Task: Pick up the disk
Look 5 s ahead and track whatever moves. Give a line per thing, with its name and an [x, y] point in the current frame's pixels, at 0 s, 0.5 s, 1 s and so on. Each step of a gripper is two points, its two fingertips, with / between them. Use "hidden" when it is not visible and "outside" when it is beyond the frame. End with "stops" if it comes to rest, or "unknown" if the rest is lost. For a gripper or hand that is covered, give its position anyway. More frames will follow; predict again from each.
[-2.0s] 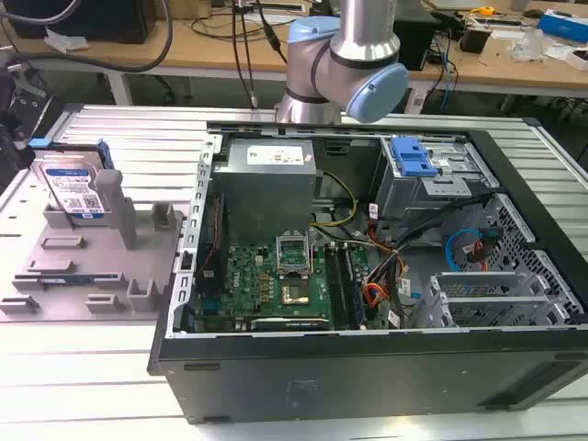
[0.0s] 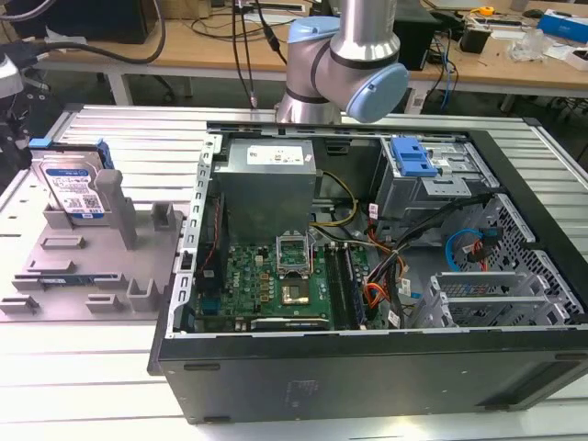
black robot gripper: [22, 169]/[30, 164] [35, 166]/[26, 163] [45, 161]/[22, 164] [45, 160]/[17, 167] [45, 160]/[14, 170] [43, 159]/[13, 174] [42, 158]/[11, 177] [41, 158]/[10, 180] [40, 157]/[8, 183] stops

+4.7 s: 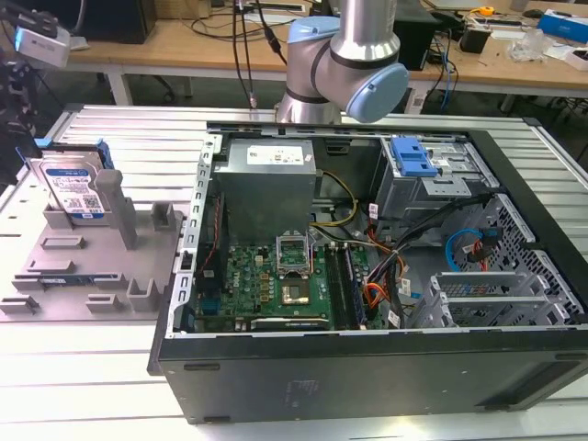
black robot gripper: [39, 157]/[11, 185] [38, 157]/[13, 185] [38, 157]/[14, 186] [38, 157]/[14, 186] [39, 152]/[18, 177] [45, 142]/[25, 165] [53, 130]/[34, 150] [54, 121]/[36, 140] [49, 122]/[31, 141] [44, 124]/[27, 143] [41, 126]/[24, 146]

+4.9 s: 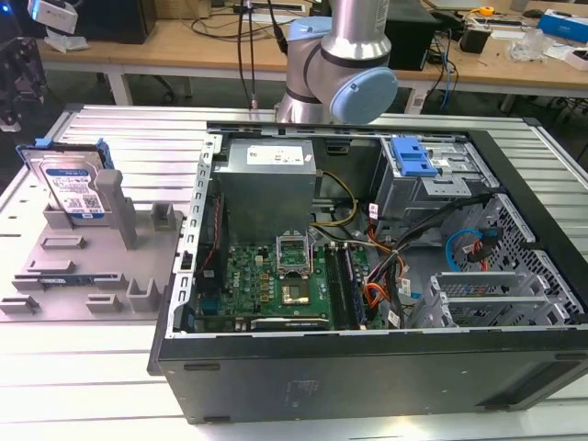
black robot gripper: [40, 125]/[23, 145] [43, 128]/[26, 148] [45, 131]/[28, 151] [48, 134]/[31, 154] [50, 140]/[34, 160] [52, 145]/[37, 166] [54, 149]/[39, 171] [54, 151]/[40, 173] [53, 154]/[42, 174] [52, 157]/[43, 174] [51, 160]/[45, 174]

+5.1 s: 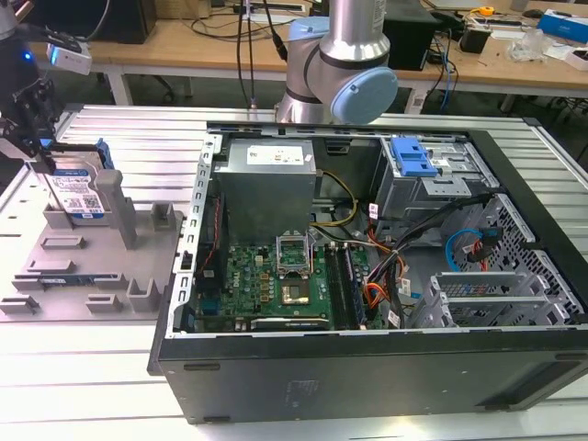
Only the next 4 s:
hard disk in blue caddy: [73, 183] [73, 183] [73, 183] [73, 183] [68, 169] [62, 154] [54, 134] [45, 113] [37, 93]
black robot gripper: [51, 161]/[45, 174] [51, 161]/[45, 174] [51, 161]/[45, 174] [51, 161]/[45, 174] [42, 144]/[36, 157] [34, 128]/[27, 140] [22, 104]/[15, 116] [14, 89]/[7, 100] outside

